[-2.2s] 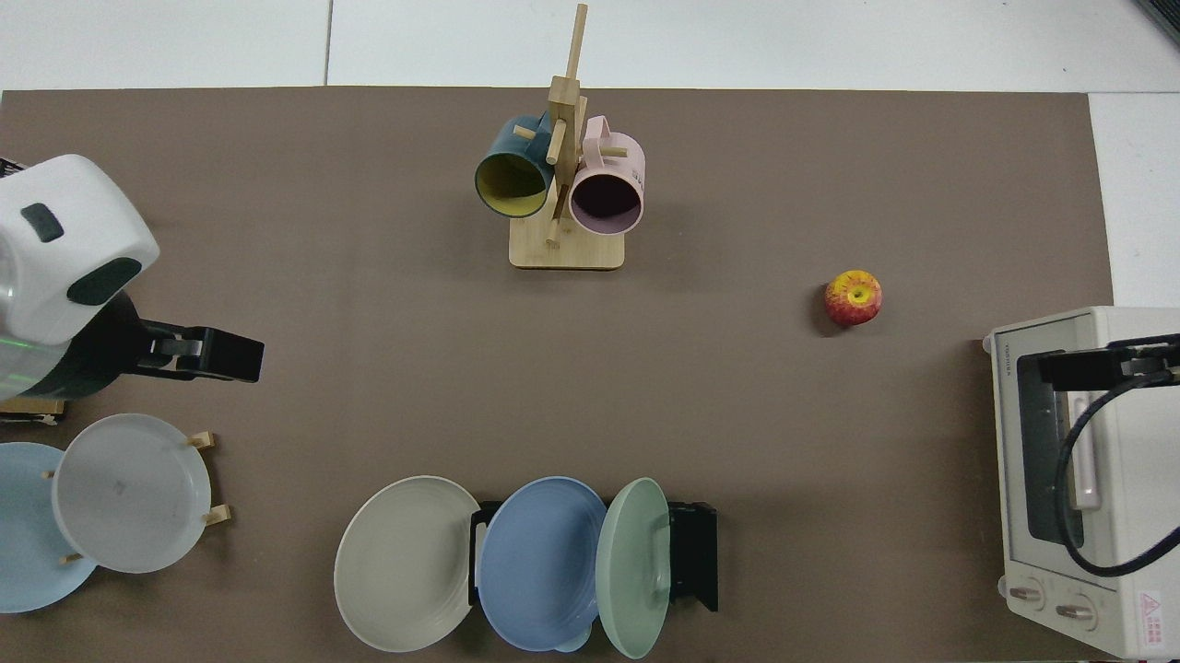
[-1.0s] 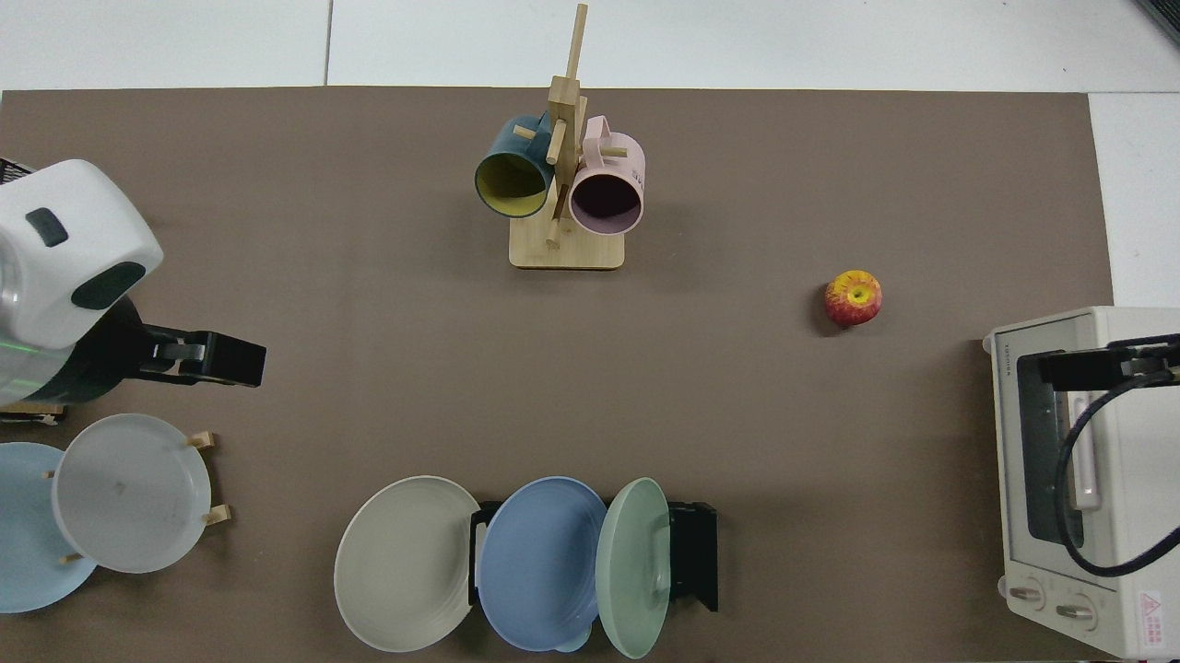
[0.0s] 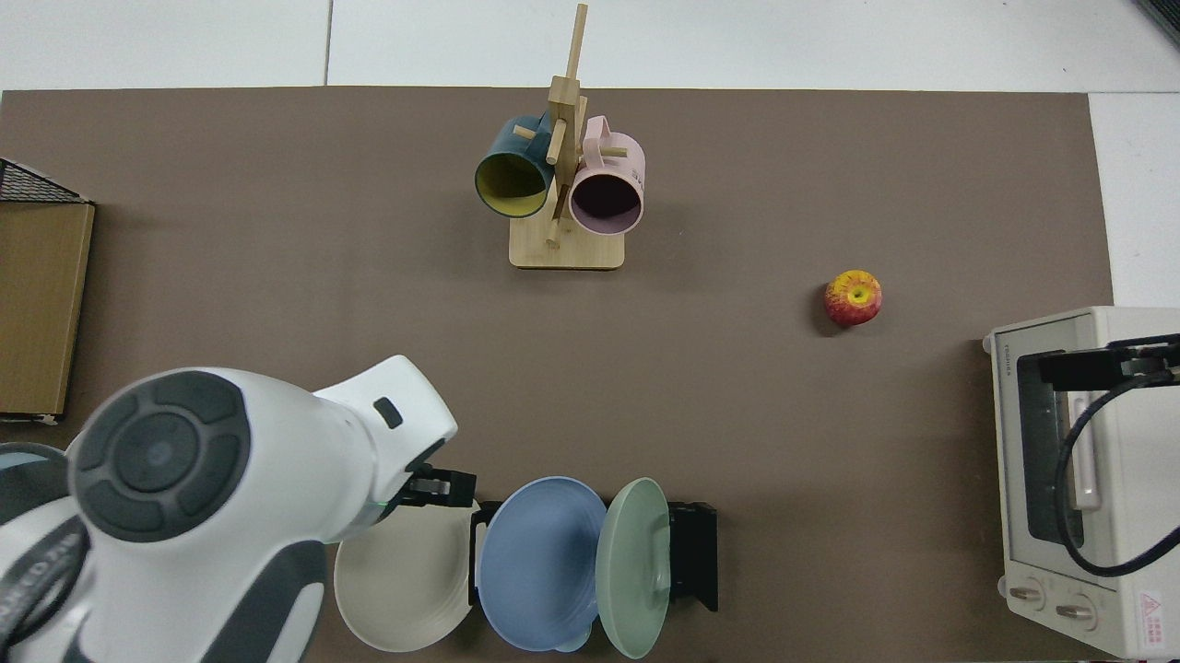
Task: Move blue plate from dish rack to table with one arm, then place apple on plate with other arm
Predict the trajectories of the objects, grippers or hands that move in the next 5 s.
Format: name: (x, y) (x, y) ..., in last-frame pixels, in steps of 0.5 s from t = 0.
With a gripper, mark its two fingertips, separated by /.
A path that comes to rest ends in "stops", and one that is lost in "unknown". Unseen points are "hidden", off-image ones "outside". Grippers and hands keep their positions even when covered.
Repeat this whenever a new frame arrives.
blue plate: (544, 564) (544, 564) (544, 564) (544, 564) (506, 524) (471, 458) (486, 375) (523, 335) (539, 343) (562, 343) (581, 344)
left gripper: (472, 479)/(470, 503) (520, 525)/(518, 549) (543, 555)/(541, 575) (546, 569)/(543, 589) (503, 530)/(501, 550) (456, 462)/(455, 481) (450, 382)/(450, 397) (478, 342)/(478, 357) (495, 347)/(495, 362) (509, 342)/(509, 358) (483, 332)/(483, 354)
right gripper: (1044, 361)/(1045, 385) (1044, 361)/(1045, 385) (1044, 361)/(1045, 385) (1044, 361)/(1045, 385) (1044, 361)/(1045, 385) (1038, 362)/(1040, 387) (979, 333)/(982, 357) (880, 278)/(885, 302) (844, 276)/(852, 305) (837, 279)/(848, 312) (837, 279)/(850, 316)

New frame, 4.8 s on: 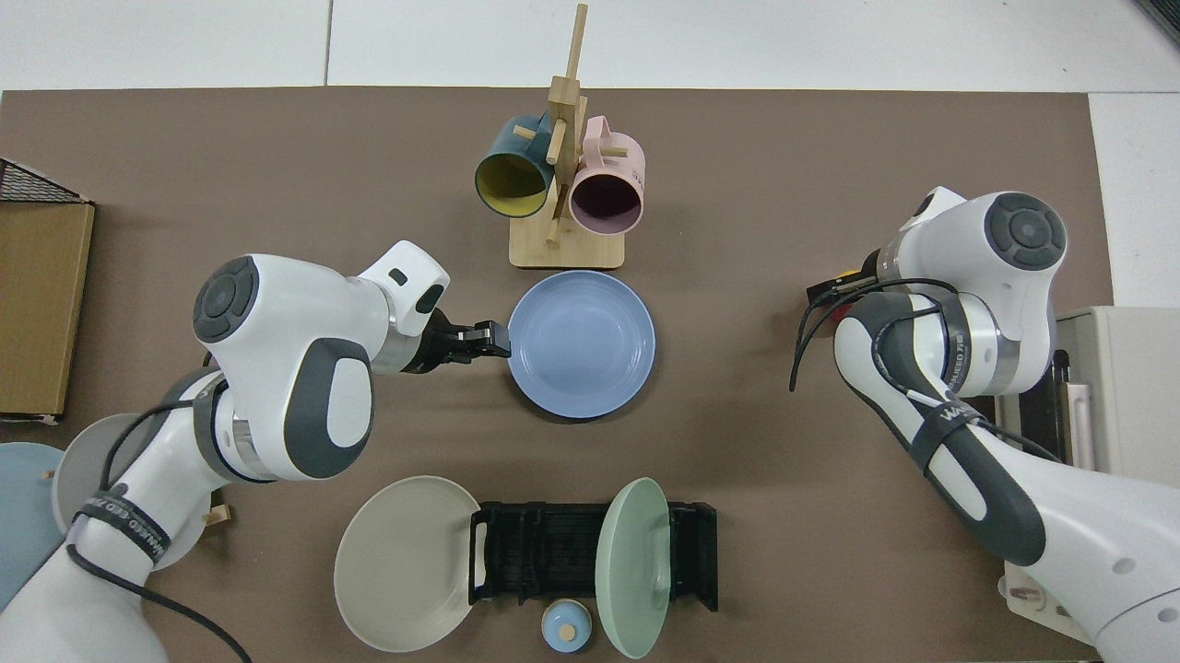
red-yellow apple: (852, 296) (852, 296) (851, 296) (714, 289) (610, 355) hidden hidden hidden (584, 378) stops
left gripper: (509, 333)/(509, 352) (430, 330)/(430, 358) (398, 343)/(396, 374) (321, 335)/(318, 364) (293, 328)/(289, 357) (262, 320)/(258, 349) (249, 317)/(245, 348) stops
right gripper: (837, 278)/(850, 317) (837, 280)/(850, 315) (836, 280)/(849, 315) (698, 274)/(708, 311) (592, 339)/(599, 376) (581, 355)/(590, 391) (577, 359)/(587, 396) (575, 349)/(583, 391) (626, 323)/(633, 358) (764, 281)/(770, 310) (925, 299)/(930, 323)

